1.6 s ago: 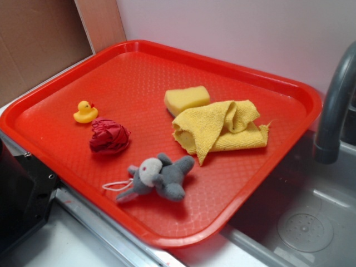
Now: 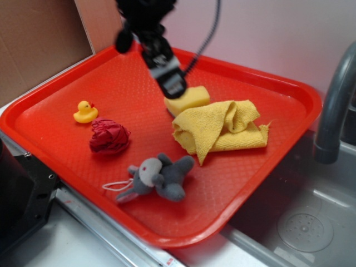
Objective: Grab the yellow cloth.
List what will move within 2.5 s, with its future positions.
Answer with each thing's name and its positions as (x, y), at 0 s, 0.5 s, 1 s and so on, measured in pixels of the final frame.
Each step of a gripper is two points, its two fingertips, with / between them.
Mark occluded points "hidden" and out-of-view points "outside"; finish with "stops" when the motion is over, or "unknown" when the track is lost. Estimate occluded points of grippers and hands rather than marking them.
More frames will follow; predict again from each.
yellow cloth: (218, 129) (219, 131) (216, 130) (206, 126) (145, 74) (86, 23)
yellow sponge: (187, 101) (189, 97) (188, 93) (183, 88) (188, 77) (195, 67)
robot's right gripper: (164, 61)/(179, 86) (210, 102)/(224, 130) (232, 119)/(238, 147) (222, 122)/(228, 136) (160, 61)/(169, 65) (86, 22)/(97, 24)

